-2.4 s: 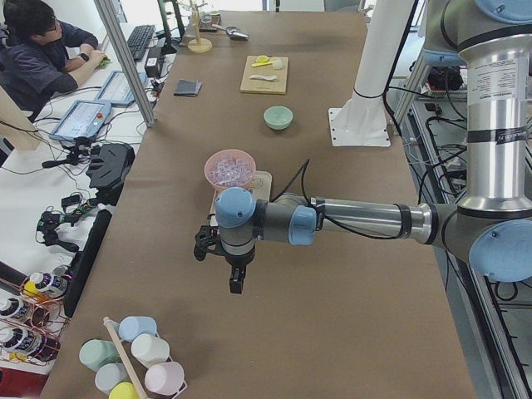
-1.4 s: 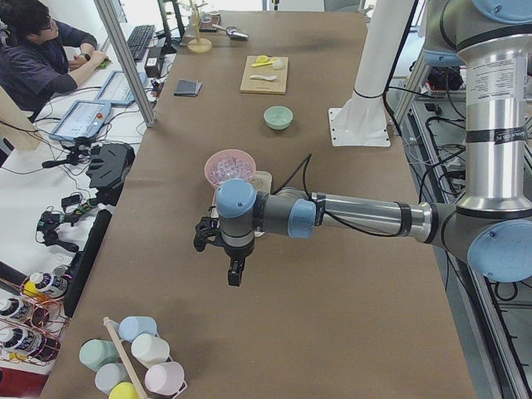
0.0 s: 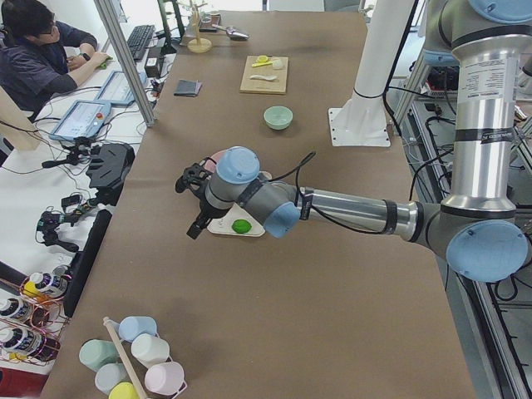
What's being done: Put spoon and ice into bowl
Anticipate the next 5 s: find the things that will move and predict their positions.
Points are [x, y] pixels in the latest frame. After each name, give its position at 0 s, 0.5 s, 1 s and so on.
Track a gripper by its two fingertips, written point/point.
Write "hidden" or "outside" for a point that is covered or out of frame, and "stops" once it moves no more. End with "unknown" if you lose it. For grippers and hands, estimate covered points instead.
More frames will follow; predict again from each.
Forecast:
clear ice cube: hidden hidden hidden [224, 171] [224, 171] [224, 171] [224, 171] [225, 168] [228, 143] [260, 127] [278, 121]
robot's left gripper: [194, 227]/[212, 206] [200, 192]/[216, 173] [209, 179]/[224, 165] [217, 171]/[231, 160] [221, 173]/[230, 166] [224, 173]/[233, 167] [226, 173]/[233, 167] [227, 170]/[233, 166] [230, 144]/[234, 138] [256, 120]/[259, 114] [280, 117]/[281, 112]
robot's right gripper: [264, 6]/outside [257, 27]/[254, 21] [257, 44]/[256, 36] [257, 46]/[256, 38] stops

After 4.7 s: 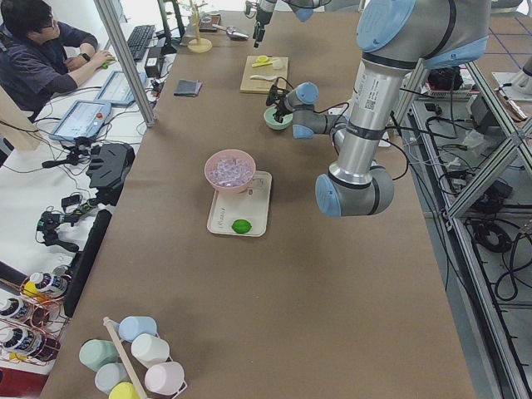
robot's left gripper: [272, 116]/[274, 110] [281, 119]/[283, 113] [280, 112]/[284, 99] [267, 109]/[273, 91] [223, 143]/[233, 124] [195, 209]/[212, 188] [193, 228]/[211, 206] stops
robot's right gripper: [256, 47]/[255, 39] [257, 49]/[255, 41] [256, 51]/[255, 42] [256, 55]/[256, 46] [258, 64]/[260, 55] [259, 73]/[262, 64] [256, 79]/[258, 72] [256, 79]/[258, 74] [258, 80]/[259, 76] [258, 79]/[259, 78] [256, 82]/[257, 81]

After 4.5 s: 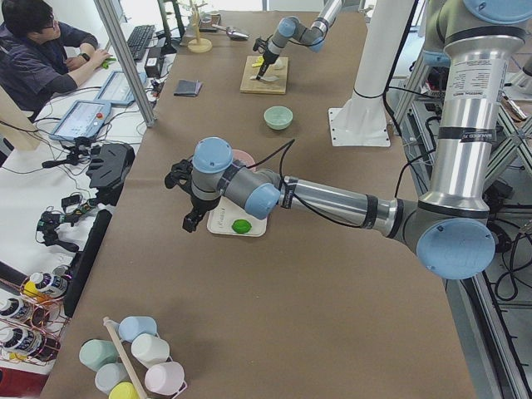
white spoon: [263, 78] [266, 86] [269, 95] [276, 103] [276, 111] [275, 115] stops
robot's left gripper: [193, 228]/[211, 207] [193, 229]/[211, 207] [193, 231]/[211, 209] [194, 233]/[211, 211] [194, 233]/[211, 211] [194, 235]/[211, 213] [212, 277]/[224, 251] [233, 310]/[241, 282] [243, 296]/[248, 268] stops
robot's right gripper: [258, 79]/[259, 78] [256, 81]/[257, 80] [261, 95]/[263, 94] [269, 105]/[271, 103] [270, 108]/[273, 104] [265, 103]/[270, 94] [251, 90]/[255, 80] [247, 83]/[249, 73] [244, 67]/[243, 55] [250, 39]/[247, 29] [262, 19]/[259, 11]

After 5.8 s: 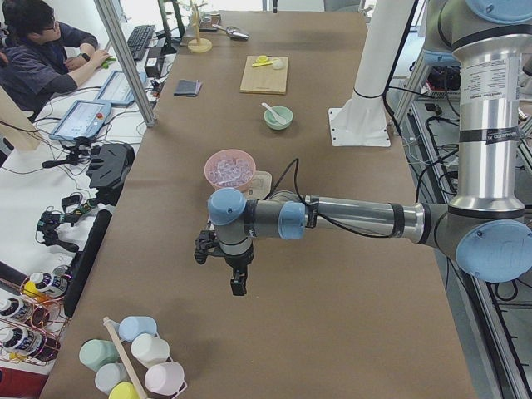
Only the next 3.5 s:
robot's left gripper: [243, 292]/[248, 264] [240, 286]/[245, 258] stops

